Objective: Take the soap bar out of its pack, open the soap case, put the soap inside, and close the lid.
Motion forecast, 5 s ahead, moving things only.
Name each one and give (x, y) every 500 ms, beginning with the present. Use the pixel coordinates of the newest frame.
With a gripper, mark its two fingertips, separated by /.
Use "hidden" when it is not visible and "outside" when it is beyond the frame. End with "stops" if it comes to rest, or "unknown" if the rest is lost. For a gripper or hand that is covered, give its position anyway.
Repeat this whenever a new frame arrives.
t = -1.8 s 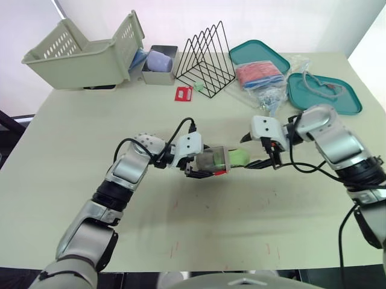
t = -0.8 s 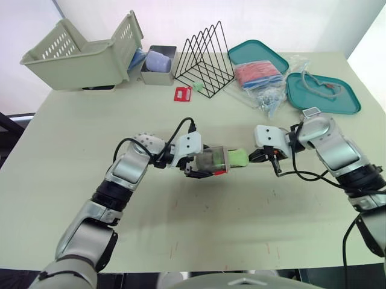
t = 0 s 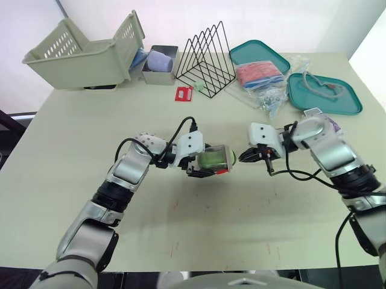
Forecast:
green soap bar: (218, 158) (222, 158) (233, 156) (234, 155) (234, 155) (234, 154) (233, 154) (241, 148) (255, 138) (253, 141) (247, 147)
translucent gray soap case body: (215, 159) (220, 158) (229, 156) (230, 156) (230, 155) (230, 155) (229, 155) (237, 149) (252, 138) (252, 141) (247, 148)
left gripper: (217, 173)/(217, 149) (221, 173)/(221, 149) (231, 172)/(230, 146) (232, 172)/(230, 146) (232, 171)/(231, 145) (232, 170)/(231, 144) (233, 170)/(230, 142) (223, 159)/(217, 132) (234, 154)/(225, 128) (243, 157)/(235, 133) (252, 163)/(244, 140)
right gripper: (239, 161)/(238, 158) (254, 174)/(256, 158) (241, 168)/(244, 161) (229, 164)/(236, 158) (227, 163)/(234, 158) (229, 163)/(235, 158) (229, 163)/(235, 158) (237, 158)/(242, 151) (255, 149)/(255, 134) (256, 151)/(254, 134) (251, 156)/(249, 138)

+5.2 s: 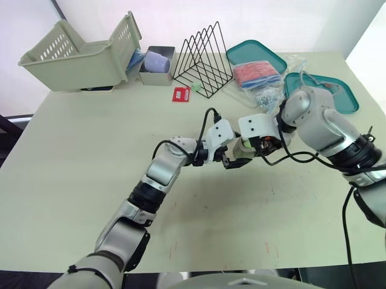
green soap bar: (247, 146) (246, 146) (246, 146) (244, 146) (240, 149) (238, 161) (237, 164) (236, 167) (238, 164) (242, 163) (243, 162)
translucent gray soap case body: (246, 148) (245, 147) (245, 147) (244, 147) (239, 150) (238, 163) (237, 166) (236, 168) (238, 166) (242, 164) (243, 163)
left gripper: (253, 159)/(247, 136) (253, 157)/(247, 135) (252, 153)/(247, 139) (248, 153)/(244, 139) (241, 157)/(237, 142) (239, 171)/(236, 154) (239, 174)/(236, 157) (238, 177)/(235, 159) (239, 173)/(236, 156) (244, 173)/(241, 155) (244, 171)/(241, 154)
right gripper: (250, 155)/(248, 138) (249, 155)/(247, 137) (249, 155)/(247, 137) (249, 161)/(244, 136) (250, 163)/(247, 137) (262, 164)/(263, 140) (305, 169)/(315, 151) (335, 169)/(353, 155) (312, 136)/(329, 118) (286, 135)/(297, 126) (276, 142)/(290, 129)

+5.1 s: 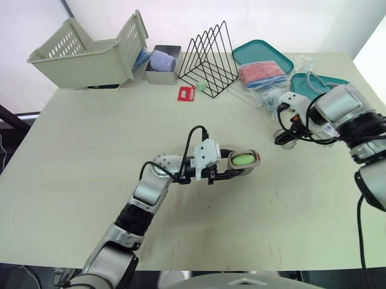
green soap bar: (243, 161) (243, 161) (242, 160) (242, 158) (242, 158) (241, 158) (240, 157) (238, 156) (236, 157) stops
translucent gray soap case body: (244, 163) (243, 162) (242, 161) (242, 159) (242, 159) (241, 159) (240, 158) (238, 158) stops
translucent domed soap case lid: (285, 139) (282, 135) (268, 126) (259, 141) (250, 149) (246, 150) (243, 151) (239, 151) (236, 152) (234, 153) (232, 154)
left gripper: (244, 170)/(241, 154) (244, 170)/(241, 153) (244, 169)/(241, 152) (243, 167)/(240, 151) (243, 167)/(240, 150) (243, 166)/(240, 150) (242, 166)/(239, 149) (240, 164)/(237, 149) stops
right gripper: (274, 143)/(288, 130) (275, 141)/(285, 127) (268, 134)/(267, 118) (261, 151)/(256, 130) (253, 160)/(247, 139) (248, 160)/(242, 140) (245, 160)/(239, 140) (241, 160)/(235, 140) (238, 161)/(233, 141) (237, 168)/(231, 143) (236, 174)/(229, 145)

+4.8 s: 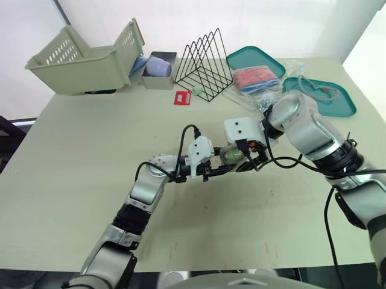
right gripper: (236, 172)/(229, 144) (236, 177)/(229, 147) (251, 167)/(244, 140) (253, 148)/(248, 132) (236, 148)/(233, 139) (221, 149)/(220, 147) (218, 154)/(215, 150) (215, 158)/(213, 154) (217, 156)/(215, 152) stops

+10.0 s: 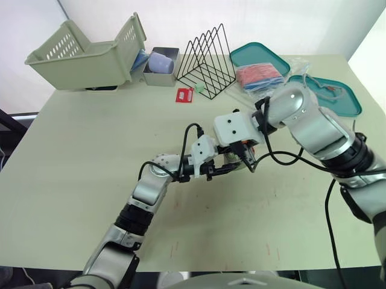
translucent domed soap case lid: (238, 151) (237, 152) (237, 152) (234, 152) (232, 153) (229, 153) (229, 153) (229, 153) (231, 152) (232, 151) (234, 151)
right gripper: (214, 154)/(212, 151) (218, 152)/(216, 149) (223, 150)/(221, 147) (232, 128)/(230, 125) (242, 135)/(237, 117) (243, 156)/(235, 129) (237, 163)/(229, 136) (233, 163)/(226, 137) (236, 161)/(230, 138) (239, 159)/(233, 139) (241, 158)/(236, 140)

